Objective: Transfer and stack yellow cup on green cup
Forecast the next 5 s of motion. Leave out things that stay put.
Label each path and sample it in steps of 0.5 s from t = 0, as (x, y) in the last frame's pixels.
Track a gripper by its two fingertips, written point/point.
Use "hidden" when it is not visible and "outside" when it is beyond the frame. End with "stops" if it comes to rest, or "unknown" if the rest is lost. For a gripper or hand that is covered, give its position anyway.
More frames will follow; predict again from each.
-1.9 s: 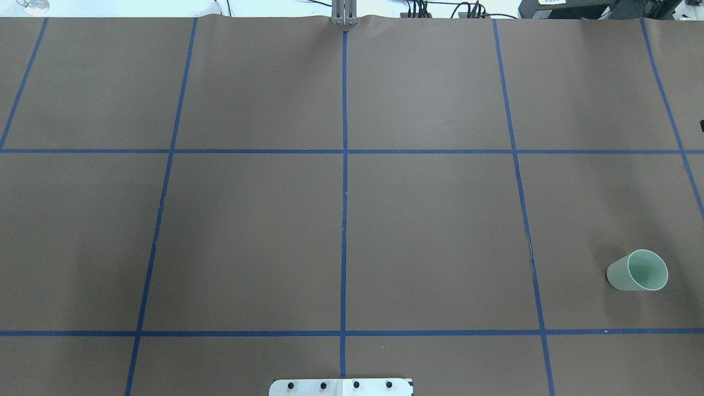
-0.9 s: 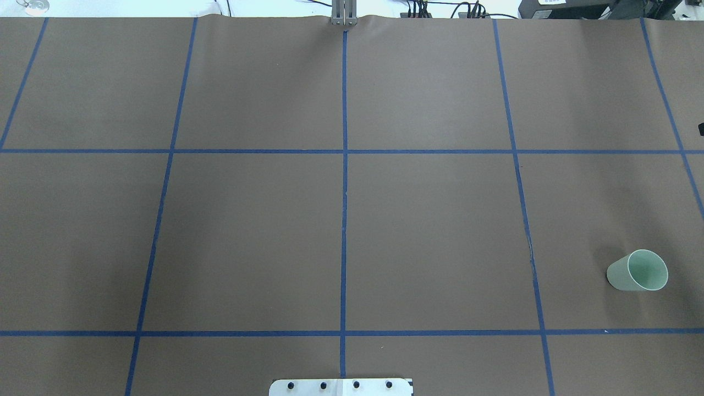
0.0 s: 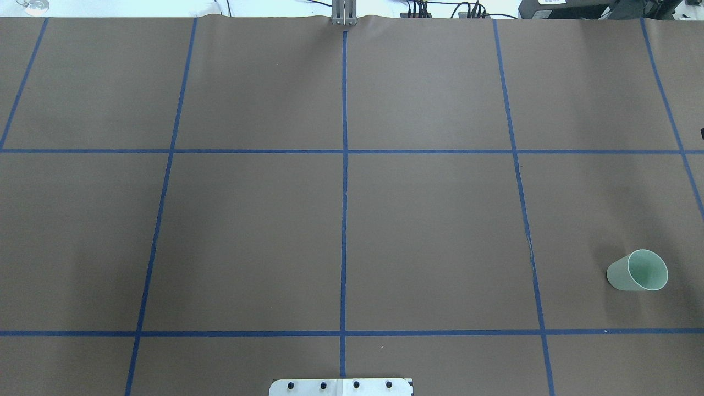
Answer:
robot's right gripper: outside outside outside outside (697, 133)/outside (693, 137)/outside (683, 143)/outside (671, 152)/outside (668, 156)/outside (663, 161)/(700, 160) (657, 164)/(694, 163)

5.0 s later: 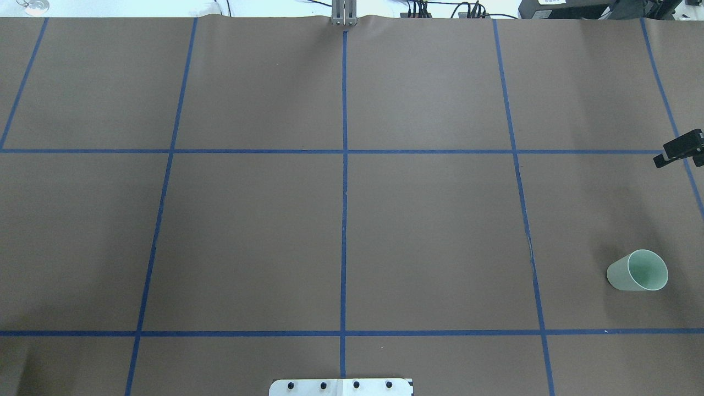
robot's right gripper: (657, 164)/(693, 163) (651, 166)/(687, 164) (647, 166)/(683, 164) (645, 164)/(680, 161) (642, 164)/(677, 161) (641, 163)/(676, 160) (640, 162)/(675, 160) (638, 160)/(674, 159) (634, 160)/(669, 161) (631, 157)/(665, 158) (626, 152)/(660, 154)

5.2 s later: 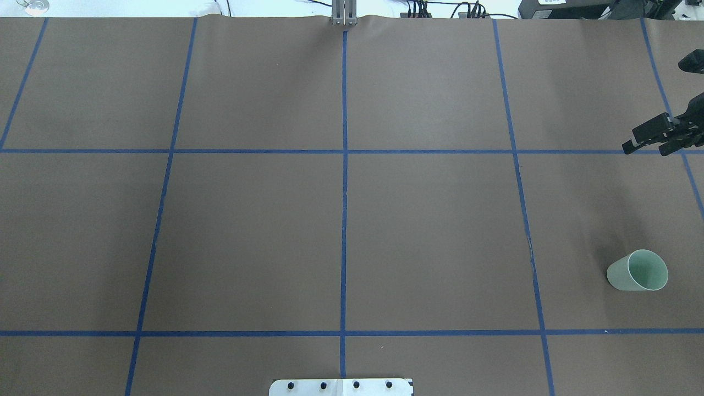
yellow cup: hidden hidden hidden hidden hidden hidden hidden (119, 77) (217, 101) (314, 125) (365, 146)
robot's left gripper: outside outside outside outside outside outside (41, 78)/(73, 73) (169, 81)/(197, 80) (271, 103)/(299, 106) (333, 122)/(360, 135) (363, 147)/(385, 167)
robot's right gripper: (625, 151)/(659, 152) (623, 152)/(655, 155) (623, 154)/(655, 157) (622, 154)/(655, 157) (620, 151)/(653, 154) (617, 146)/(650, 151) (612, 141)/(645, 146) (605, 132)/(638, 138) (569, 118)/(603, 122) (497, 105)/(534, 108) (445, 114)/(484, 116)

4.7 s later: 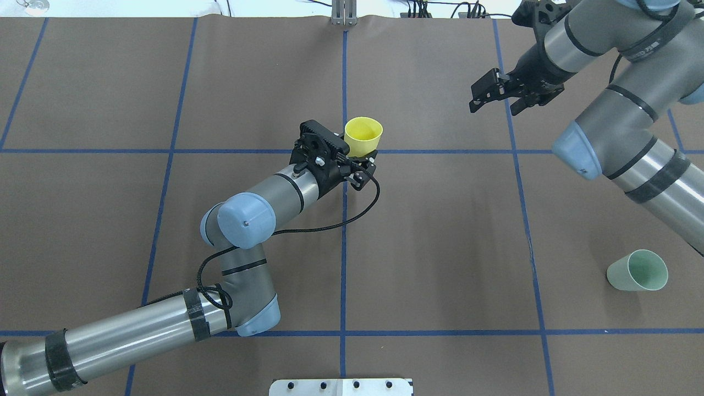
yellow cup: (362, 136) (368, 155) (373, 168) (374, 172) (375, 175) (376, 179) (380, 181) (379, 181) (380, 182) (388, 187) (462, 180)
robot's left gripper: (352, 135)/(376, 153) (369, 156)/(390, 177) (364, 166)/(384, 188) (367, 167)/(386, 192) (366, 168)/(385, 194) (369, 173)/(388, 199) (373, 174)/(391, 200) (373, 173)/(391, 199) (374, 175)/(394, 202) (369, 172)/(395, 208) (362, 172)/(388, 209)
robot's right gripper: (471, 109)/(509, 112) (428, 120)/(466, 121) (402, 137)/(441, 138) (390, 156)/(429, 155) (386, 174)/(422, 172) (384, 179)/(412, 178) (385, 179)/(408, 179) (392, 181)/(399, 180) (394, 181)/(399, 181) (401, 184)/(402, 184) (429, 167)/(430, 167)

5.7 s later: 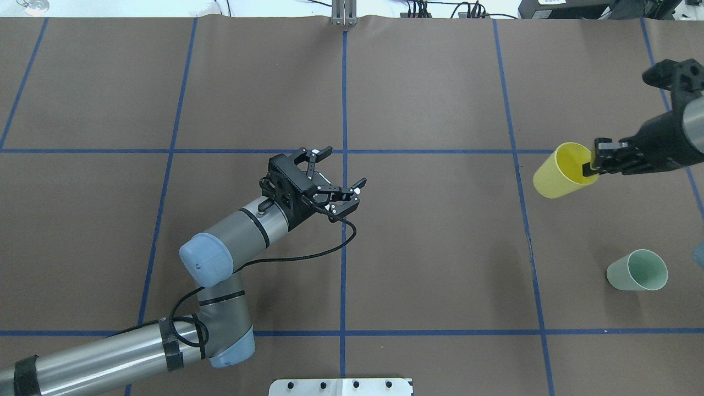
yellow cup: (564, 171) (599, 197) (633, 224) (667, 250) (663, 256) (662, 258) (653, 263) (649, 266) stops
robot's left gripper: (335, 151)/(366, 181) (311, 126)/(344, 150) (287, 103)/(321, 122) (285, 101)/(319, 120) (285, 101)/(319, 120) (286, 101)/(320, 120) (287, 102)/(321, 120) (288, 102)/(322, 120) (266, 94)/(302, 103) (196, 70)/(234, 77) (95, 78)/(137, 95)
robot's right gripper: (584, 172)/(585, 172) (661, 217)/(663, 217) (685, 240)/(687, 240) (692, 253)/(694, 254) (687, 259)/(689, 260) (686, 260)/(688, 260) (686, 260)/(689, 261) (664, 248)/(695, 256) (629, 179)/(676, 190) (626, 121)/(671, 128) (642, 100)/(689, 101)

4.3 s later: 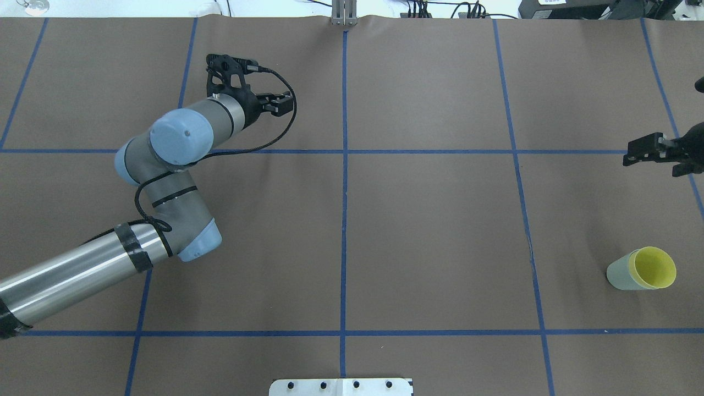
robot's left gripper: (222, 74)/(260, 80) (128, 76)/(169, 90) (25, 99)/(65, 117) outside/(4, 148) outside outside outside stops
robot's right gripper: (625, 136)/(671, 144) (634, 102)/(681, 105) (658, 98)/(703, 100) (682, 94)/outside (690, 108)/outside (693, 114)/outside stops

